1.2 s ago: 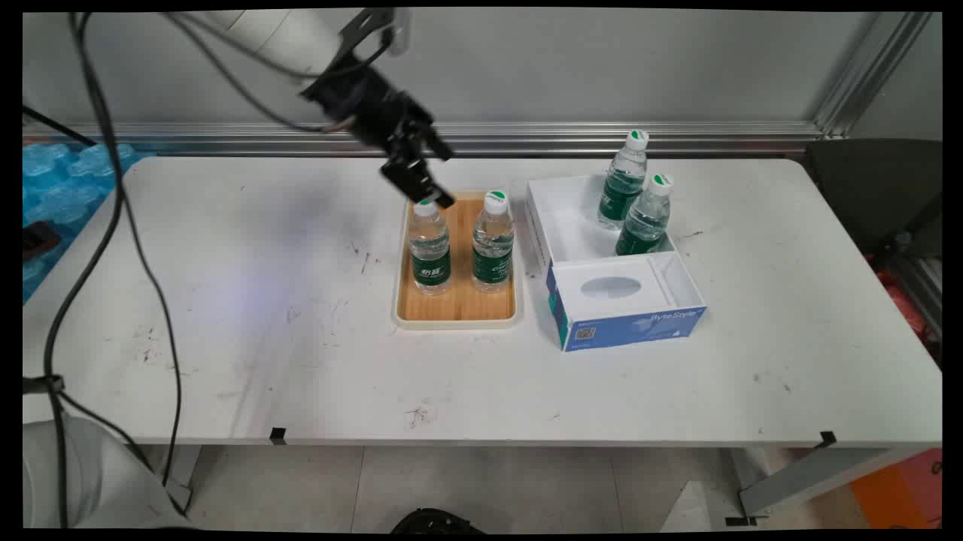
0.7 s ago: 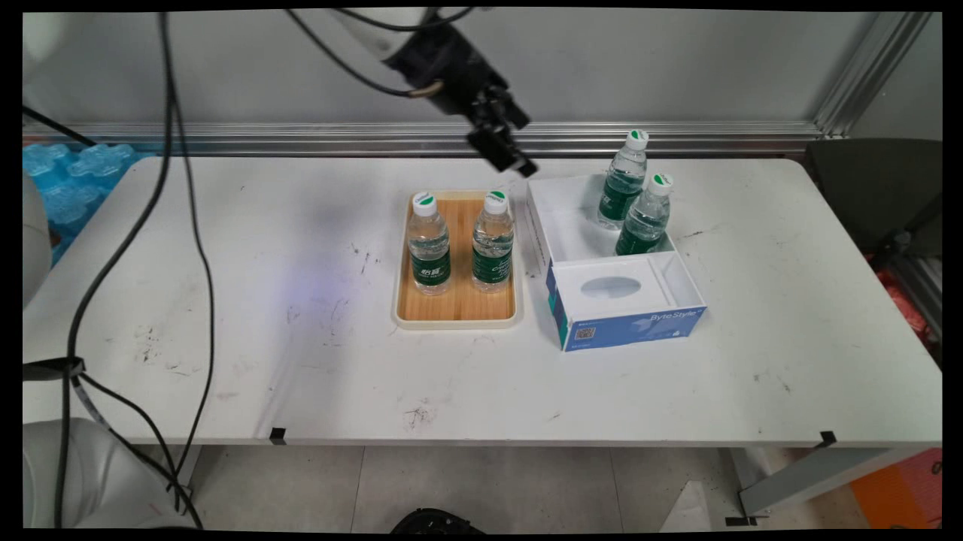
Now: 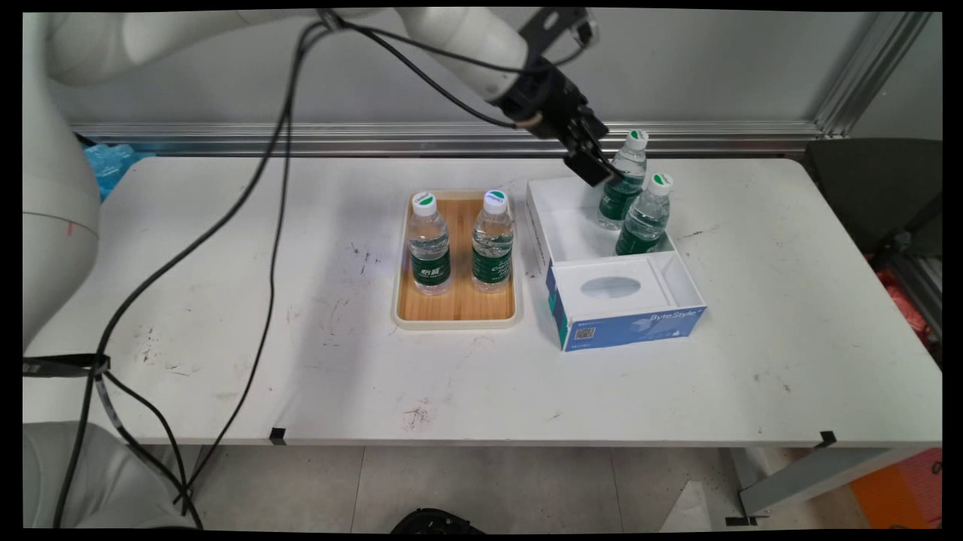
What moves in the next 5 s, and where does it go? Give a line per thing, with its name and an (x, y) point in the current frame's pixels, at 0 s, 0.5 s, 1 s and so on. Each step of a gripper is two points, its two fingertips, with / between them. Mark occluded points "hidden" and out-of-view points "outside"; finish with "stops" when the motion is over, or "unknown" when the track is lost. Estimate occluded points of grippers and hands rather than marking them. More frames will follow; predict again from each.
green-labeled water bottle: (644, 222) (644, 222) (643, 221) (643, 219) (644, 211) (635, 198) (585, 168) (534, 137) (511, 143) (494, 159) (484, 168)
gripper: (614, 179)/(606, 134) (636, 207)/(632, 165) (646, 219)/(642, 183) (655, 229)/(650, 198) (657, 220)/(652, 190) (649, 207)/(643, 177) (597, 176)/(592, 146) (545, 145)/(541, 114) (520, 151)/(518, 121) (501, 166)/(501, 137) (491, 176)/(491, 147)

